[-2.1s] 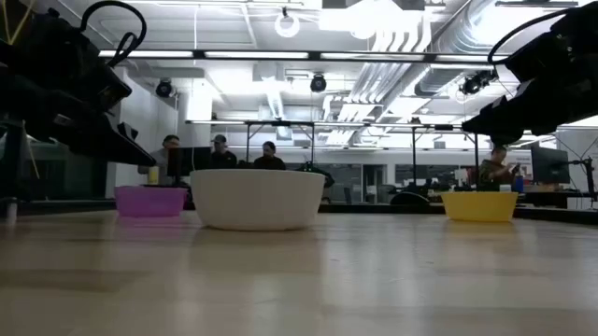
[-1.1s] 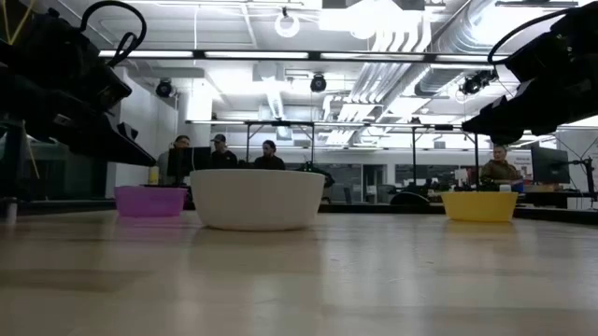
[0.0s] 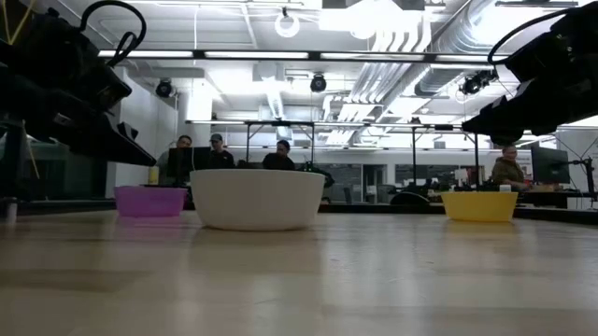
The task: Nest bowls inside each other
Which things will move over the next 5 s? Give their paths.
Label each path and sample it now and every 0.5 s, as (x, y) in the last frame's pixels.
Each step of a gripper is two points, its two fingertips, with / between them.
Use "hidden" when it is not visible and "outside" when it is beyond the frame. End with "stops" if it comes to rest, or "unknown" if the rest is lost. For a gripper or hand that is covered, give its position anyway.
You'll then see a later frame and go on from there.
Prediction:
robot's left gripper: (152, 159)/(148, 158) (167, 111)/(164, 109) (176, 115)/(174, 114) (178, 132)/(177, 133) (160, 145)/(160, 145) (153, 151)/(154, 151) (145, 167)/(147, 168) (145, 172)/(144, 172) (143, 172)/(141, 172) (140, 176)/(136, 176) (146, 186)/(142, 187)

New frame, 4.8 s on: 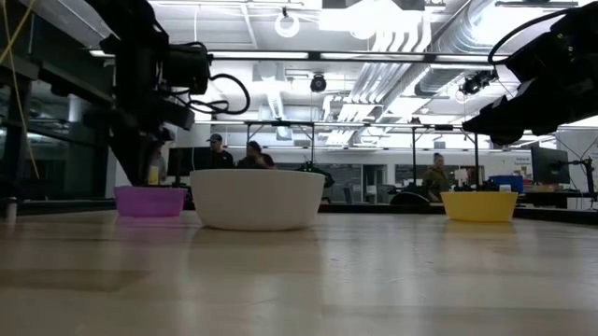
purple bowl: (150, 202) (150, 202) (150, 202) (158, 198) (166, 194) (174, 189) (190, 167) (206, 145) (238, 140) (256, 148) (267, 169)
robot's left gripper: (143, 181)/(139, 181) (150, 188)/(146, 188) (151, 187)/(148, 188) (151, 188)/(151, 188) (149, 187)/(149, 187) (164, 172)/(164, 172) (173, 149)/(173, 149) (183, 122)/(183, 122) (210, 117)/(210, 117) (223, 124)/(223, 124) (232, 140)/(232, 140)

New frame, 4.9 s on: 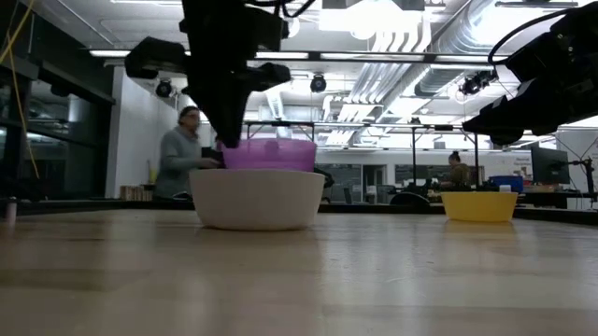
purple bowl: (268, 165) (263, 186) hidden hidden hidden hidden hidden hidden hidden hidden hidden
robot's left gripper: (233, 139)/(233, 139) (229, 158)/(229, 158) (223, 170)/(221, 170) (229, 169)/(224, 169) (208, 143)/(204, 143) (173, 129)/(171, 129) (121, 131)/(120, 131) (34, 116)/(28, 114) outside outside outside

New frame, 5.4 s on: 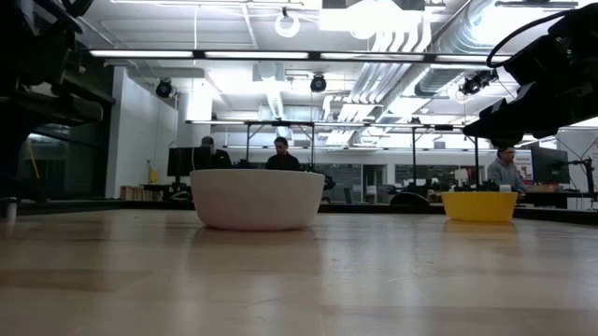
pink bowl: hidden hidden hidden (0, 170) (37, 159) (98, 141) (163, 140) (214, 150) (236, 156) (246, 159) (249, 173)
robot's left gripper: outside outside outside outside (106, 152)/(106, 152) (160, 116)/(160, 116) (214, 130)/(214, 130) (243, 132)/(243, 132) (253, 138)/(253, 138) (267, 141)/(267, 141) (264, 160)/(264, 160)

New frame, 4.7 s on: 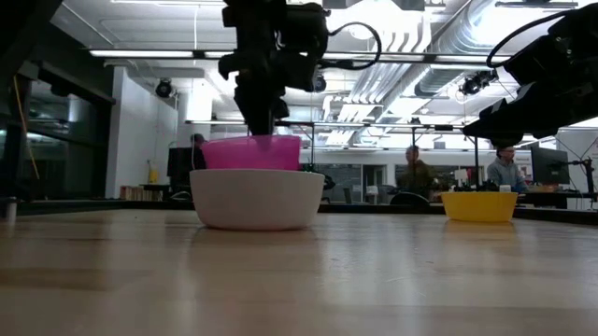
pink bowl: (250, 161) (249, 180) hidden hidden hidden hidden hidden hidden hidden hidden hidden
robot's left gripper: (264, 147)/(264, 147) (265, 160)/(265, 160) (269, 161)/(266, 160) (250, 133)/(247, 131) (214, 131)/(210, 130) (195, 121)/(190, 119) (183, 123)/(177, 122) (178, 116)/(172, 115) (169, 108)/(163, 107) (166, 110)/(159, 109) (154, 78)/(147, 78)

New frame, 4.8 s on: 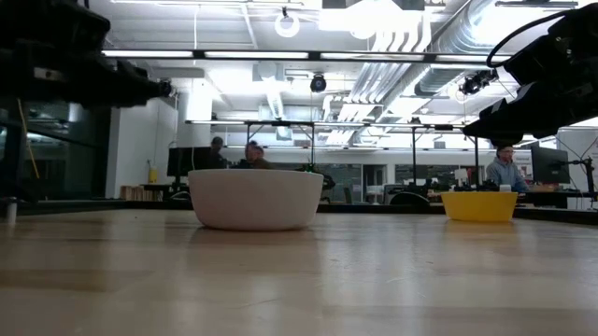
robot's left gripper: (162, 87)/(156, 86) (139, 89)/(132, 88) (137, 92)/(129, 91) stops
robot's right gripper: (472, 129)/(464, 133) (472, 129)/(464, 133) (472, 129)/(464, 133) (472, 129)/(464, 133) (472, 129)/(464, 133) (472, 129)/(464, 133) (463, 101)/(457, 107) (444, 75)/(440, 81) (421, 70)/(419, 74) (426, 106)/(428, 107) (441, 141)/(443, 141)

